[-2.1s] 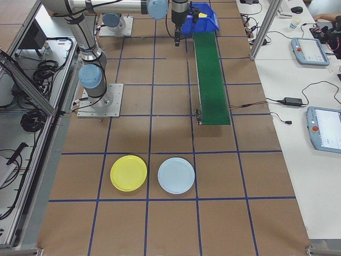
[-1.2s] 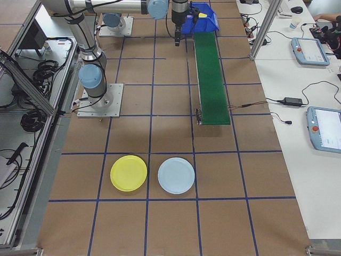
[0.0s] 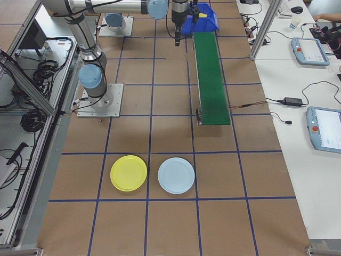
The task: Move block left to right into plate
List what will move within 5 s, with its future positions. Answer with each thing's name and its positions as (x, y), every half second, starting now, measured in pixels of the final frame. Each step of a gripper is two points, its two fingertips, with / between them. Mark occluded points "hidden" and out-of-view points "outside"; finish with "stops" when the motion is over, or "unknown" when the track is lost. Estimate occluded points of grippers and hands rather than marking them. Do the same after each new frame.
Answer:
yellow block: (202, 18) (202, 18) (202, 18) (202, 18) (202, 18) (202, 18) (202, 18) (202, 18) (202, 18) (203, 13) (205, 8)
robot's left gripper: (196, 3)/(196, 10) (194, 7)/(195, 13) (190, 12)/(191, 18) (192, 11)/(193, 17) (199, 8)/(199, 14) (205, 7)/(204, 13) (208, 8)/(206, 15) (207, 12)/(203, 18) (203, 19)/(199, 23) (203, 19)/(201, 21) (206, 6)/(205, 9)

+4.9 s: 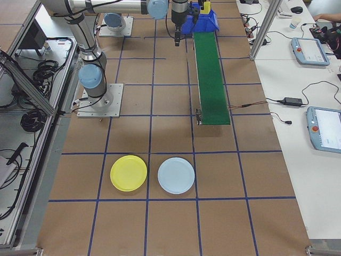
yellow block: (205, 7) (207, 17) (208, 26) (207, 32) (207, 38) (207, 41) (208, 44) (208, 47) (209, 50) hidden hidden
robot's left gripper: (206, 8)/(204, 10) (208, 8)/(206, 11) (209, 25)/(205, 29) (208, 28)/(203, 34) (206, 14)/(202, 21) outside/(199, 6) (200, 3)/(194, 9) (196, 10)/(189, 15) (194, 12)/(187, 17) (192, 16)/(185, 20) (190, 19)/(185, 22)
robot's right gripper: (179, 35)/(177, 46) (179, 35)/(177, 46) (179, 35)/(177, 46) (179, 35)/(177, 46) (179, 35)/(177, 46) (179, 40)/(178, 50) (178, 52)/(177, 60) (177, 58)/(176, 66) (189, 69)/(187, 79) (206, 79)/(203, 91) (211, 83)/(206, 96)

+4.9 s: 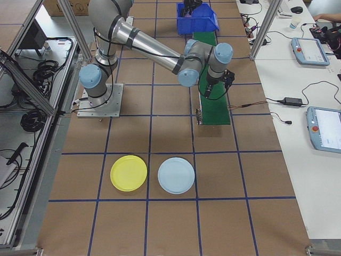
yellow block: hidden (211, 60) (211, 63) hidden hidden hidden hidden hidden (215, 88) (215, 92) (217, 96)
purple block: (188, 18) (189, 17) (193, 11) (196, 15) (199, 22) (201, 29) (203, 34) (203, 39) (204, 44) (205, 47) (205, 50)
robot's left gripper: (191, 18)/(185, 22) (192, 20)/(188, 23) (197, 12)/(194, 15) outside (207, 14)/(204, 17) (208, 26)/(204, 31) (208, 26)/(205, 33) (202, 9)/(199, 17) outside outside outside

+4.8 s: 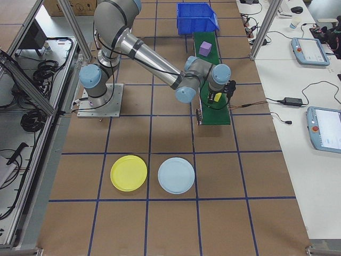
yellow block: (216, 95) (218, 97) (219, 101) (206, 111) (193, 122) (173, 137) (137, 160) (125, 169) (125, 171) stops
purple block: (205, 49) (206, 52) (206, 56) (207, 59) (207, 62) (207, 66) (208, 70) (209, 74) (209, 77) (210, 81) (210, 84)
robot's right gripper: (214, 86)/(210, 100) (216, 87)/(213, 101) (218, 93)/(216, 100) (216, 95)/(215, 99) (201, 103)/(200, 106) (168, 136)/(167, 140) (135, 159)/(134, 164) (122, 160)/(116, 176) (124, 158)/(117, 175) (144, 142)/(141, 159) (180, 117)/(181, 134)

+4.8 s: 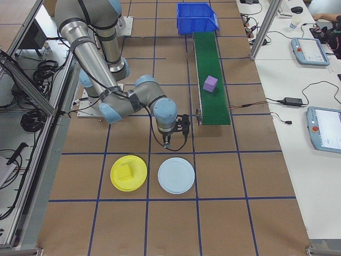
purple block: (210, 84) hidden hidden hidden (212, 101) (212, 101) (211, 100) (211, 99) (198, 122) (182, 149) (177, 160)
robot's right gripper: (167, 126)/(167, 143) (193, 105)/(194, 121) (204, 93)/(202, 108) (212, 91)/(208, 106) (217, 93)/(214, 107) (218, 94)/(215, 108) (213, 98)/(210, 108) (212, 96)/(211, 105) (201, 113)/(201, 121) (184, 146)/(185, 154) (173, 160)/(175, 177)

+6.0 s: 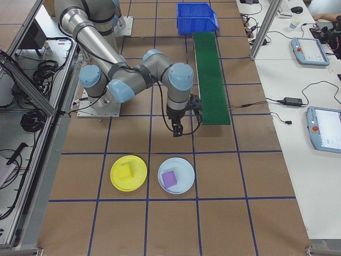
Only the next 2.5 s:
robot's right gripper: (171, 119)/(176, 135) (174, 73)/(175, 87) (173, 45)/(172, 57) (173, 32)/(170, 43) (173, 31)/(170, 42) (178, 31)/(175, 42)

